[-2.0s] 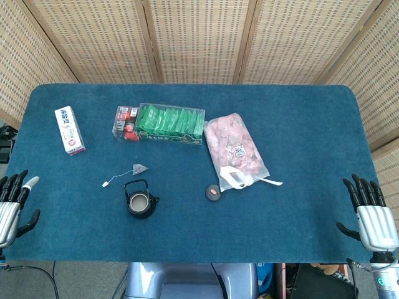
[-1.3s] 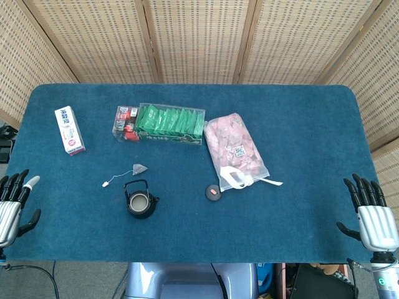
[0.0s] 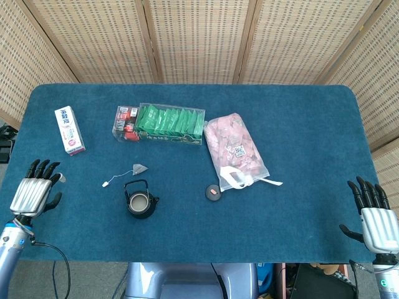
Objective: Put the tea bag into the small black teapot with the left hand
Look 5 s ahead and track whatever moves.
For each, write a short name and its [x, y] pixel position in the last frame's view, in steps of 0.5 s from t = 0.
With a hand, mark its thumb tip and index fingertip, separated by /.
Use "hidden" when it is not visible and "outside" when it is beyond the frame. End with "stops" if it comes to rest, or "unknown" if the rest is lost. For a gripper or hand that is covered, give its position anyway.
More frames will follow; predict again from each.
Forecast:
tea bag with string and tag: [138, 169] [138, 169] [138, 169] [138, 169] [138, 169] [138, 169] [138, 169] [138, 169] [138, 169] [138, 169] [126, 178]
left robot hand: [60, 193]/[64, 181] [73, 184]/[75, 178] [94, 186]/[97, 179] [104, 188]/[106, 183] [104, 188]/[106, 183] [105, 188]/[107, 184] [105, 188]/[106, 185] [105, 188]/[105, 185] [104, 184]/[104, 183] [106, 176]/[106, 174] [111, 170]/[112, 169]
right robot hand: [340, 226]/[348, 182] [341, 226]/[349, 182] [343, 227]/[353, 183] [346, 228]/[355, 183] [348, 229]/[358, 185] [349, 230]/[360, 186] stops

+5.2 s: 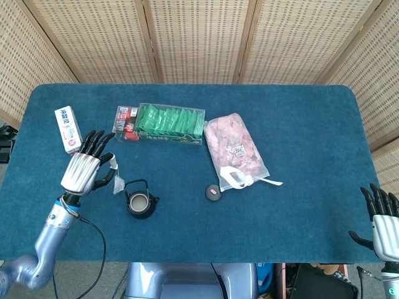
tea bag with string and tag: [118, 184] [134, 185] [138, 189] [141, 181] [145, 197] [144, 202] [140, 194] [139, 195] [137, 201] [135, 205] [135, 205]
left robot hand: [114, 169]/[115, 168] [125, 174]/[127, 172] [129, 179]/[131, 177] [130, 184]/[132, 182] [131, 187]/[133, 185] [129, 191]/[130, 189] [125, 198]/[127, 196] [120, 210]/[122, 208] [114, 219]/[115, 217] [110, 220]/[118, 205] [103, 213]/[116, 191]

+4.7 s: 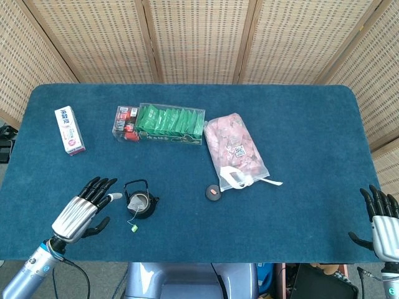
left robot hand: [108, 218]/[121, 196] [99, 209]/[113, 188] [104, 219]/[123, 199] [115, 222]/[135, 203] [118, 221]/[137, 204] [122, 220]/[139, 204] [125, 219]/[140, 204] [123, 217]/[138, 202] [127, 217]/[140, 204] [126, 215]/[140, 201] [112, 202]/[130, 183]
right robot hand: [349, 233]/[360, 189] [348, 233]/[360, 189] [349, 234]/[361, 190] [350, 235]/[363, 191] [351, 235]/[364, 191] [352, 236]/[365, 192] [353, 237]/[367, 193] [354, 236]/[367, 193] [355, 237]/[368, 194] [355, 237]/[368, 193] [351, 234]/[364, 191]

